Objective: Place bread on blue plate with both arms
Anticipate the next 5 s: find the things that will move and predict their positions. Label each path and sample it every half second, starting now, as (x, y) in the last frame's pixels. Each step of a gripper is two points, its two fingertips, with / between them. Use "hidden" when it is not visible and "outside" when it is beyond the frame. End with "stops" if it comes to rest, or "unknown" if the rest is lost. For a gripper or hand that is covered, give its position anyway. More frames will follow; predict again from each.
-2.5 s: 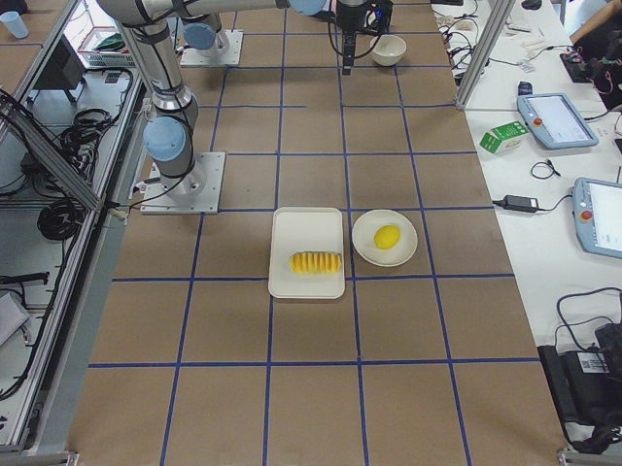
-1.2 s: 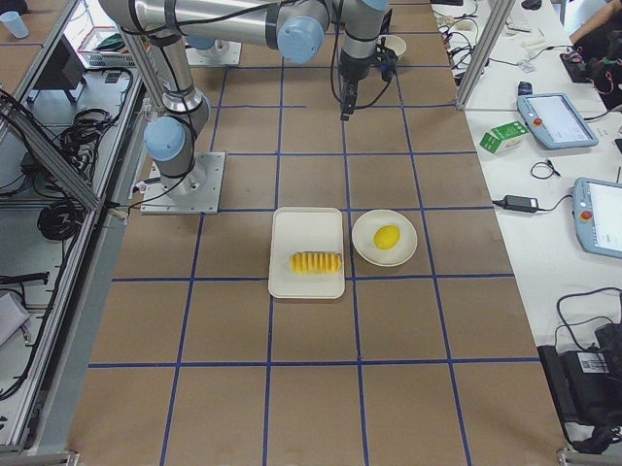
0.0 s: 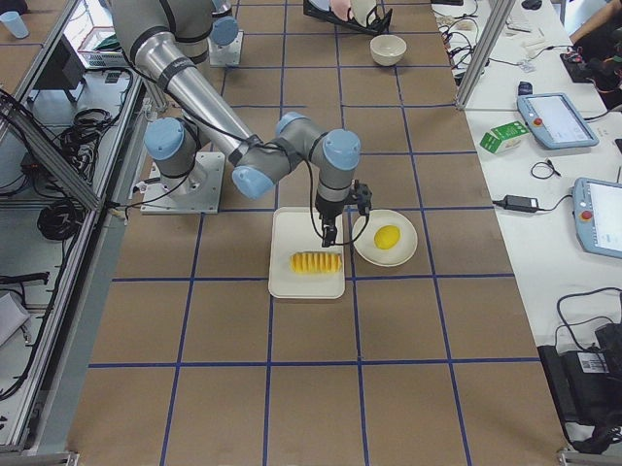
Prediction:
yellow ridged bread: (316, 262) (316, 262) (316, 262) (316, 262) (316, 262) (317, 262) (318, 260) (321, 255) (323, 251) (327, 236) (331, 213)
robot's right gripper: (324, 219)/(326, 245) (321, 236)/(325, 263) (320, 247)/(324, 274) (319, 248)/(324, 274) (320, 256)/(323, 271) (323, 261)/(323, 264) (324, 260)/(324, 263) (328, 259)/(328, 262) (330, 254)/(330, 257) (332, 236)/(332, 238) (333, 213)/(334, 215)

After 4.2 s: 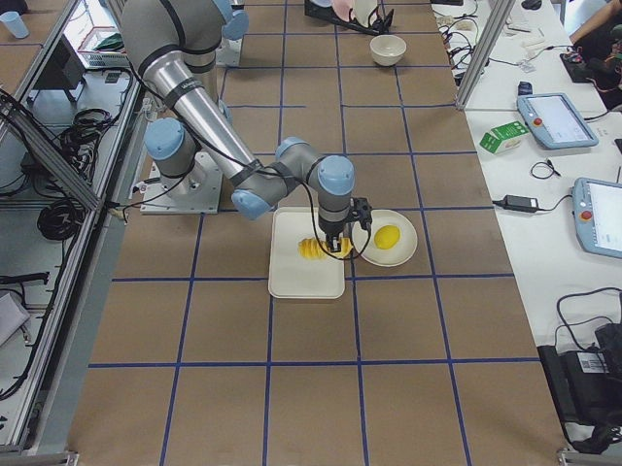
yellow ridged bread: (325, 249) (329, 225) (333, 202) (336, 192) (339, 184) (340, 177) (339, 173) (341, 157) (346, 128) (349, 108) (350, 98)
blue plate: (321, 0) hidden hidden (360, 1) (368, 22) (371, 51) (360, 80) (352, 97) (349, 103) stops
robot's left gripper: outside outside outside outside outside (362, 39)/(362, 39) (351, 70)/(351, 70) (345, 81)/(345, 81) (339, 84)/(339, 84) (338, 74)/(346, 77) (346, 30)/(355, 40)
robot's right gripper: (331, 247)/(331, 249) (332, 227)/(332, 230) (337, 201)/(338, 203) (342, 189)/(343, 192) (345, 184)/(345, 186) (346, 176)/(346, 178) (346, 171)/(346, 173) (345, 165)/(345, 167) (350, 130)/(351, 132) (355, 100)/(355, 102) (355, 96)/(355, 98)

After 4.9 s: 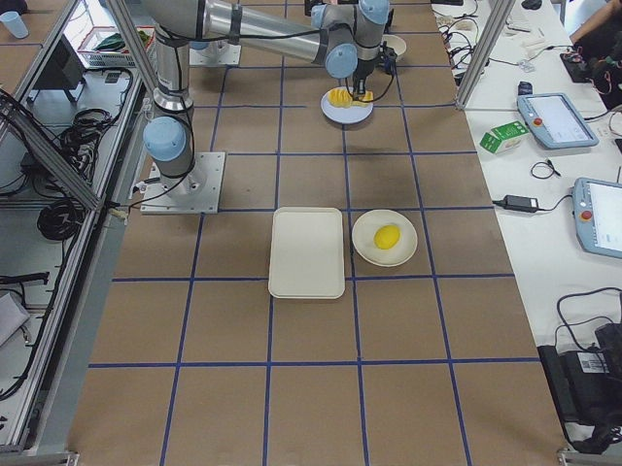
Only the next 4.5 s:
yellow ridged bread: (350, 98) (348, 97) (346, 101) (345, 110) stops
robot's left gripper: (345, 40)/(355, 48) outside/(353, 1) outside outside outside stops
robot's right gripper: (355, 97)/(355, 99) (351, 93)/(351, 95) (350, 97)/(350, 99) (353, 89)/(354, 103) (359, 71)/(360, 88) (340, 54)/(344, 72) (332, 57)/(336, 76) stops

